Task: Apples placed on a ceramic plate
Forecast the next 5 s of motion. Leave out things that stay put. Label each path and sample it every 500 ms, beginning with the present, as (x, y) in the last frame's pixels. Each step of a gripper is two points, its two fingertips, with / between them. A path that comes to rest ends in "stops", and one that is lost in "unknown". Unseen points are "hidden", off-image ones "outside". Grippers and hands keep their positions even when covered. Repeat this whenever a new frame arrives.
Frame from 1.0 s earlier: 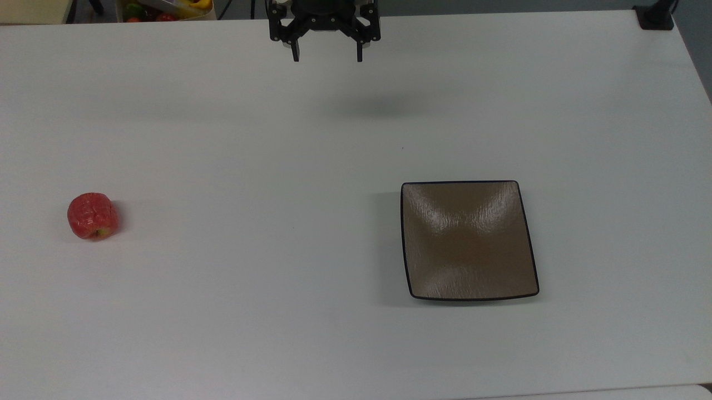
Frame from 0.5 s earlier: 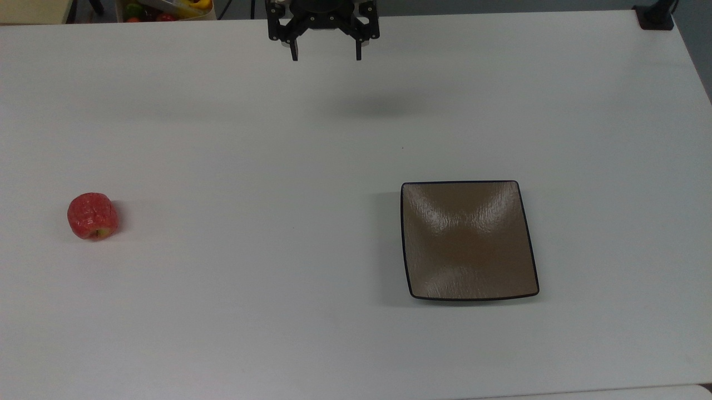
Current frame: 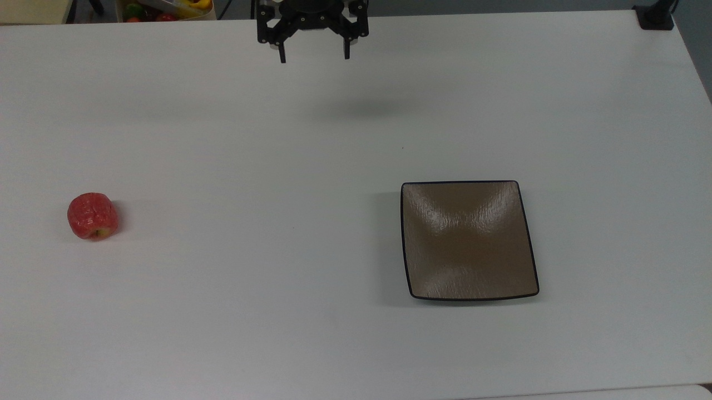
red apple: (92, 217) (92, 217) (92, 217) (92, 217) (92, 217) (92, 217) (91, 218) (87, 226) (108, 233) (197, 237) (303, 226)
black two-finger gripper: (283, 61)/(347, 58) (221, 102)/(285, 94) (151, 143)/(214, 133) (96, 175)/(159, 167) (60, 194)/(122, 189) (50, 203)/(112, 200) (57, 213)/(115, 208) (63, 220)/(110, 217) (82, 228)/(131, 225) (172, 232)/(220, 228) (280, 220)/(323, 217)

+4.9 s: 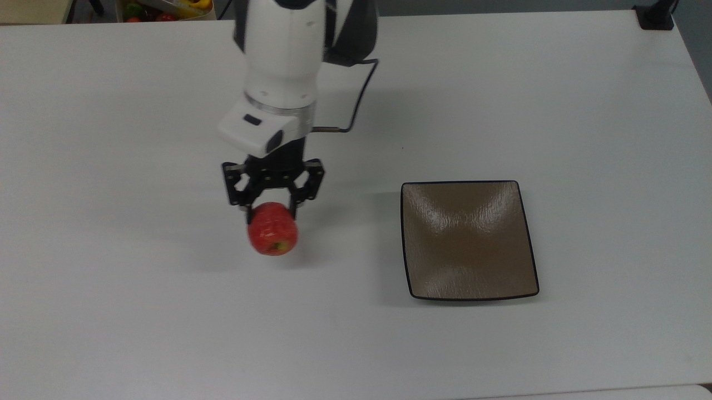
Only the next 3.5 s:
red apple: (273, 229) (377, 219) (428, 214) (476, 237) (456, 232) (459, 235) stops
black two-finger gripper: (249, 223)/(293, 219) (355, 212)/(398, 211) (407, 207)/(449, 205) (411, 210)/(468, 208) (397, 185)/(455, 186) (350, 114)/(410, 119) (299, 65)/(362, 70) (264, 53)/(328, 60)

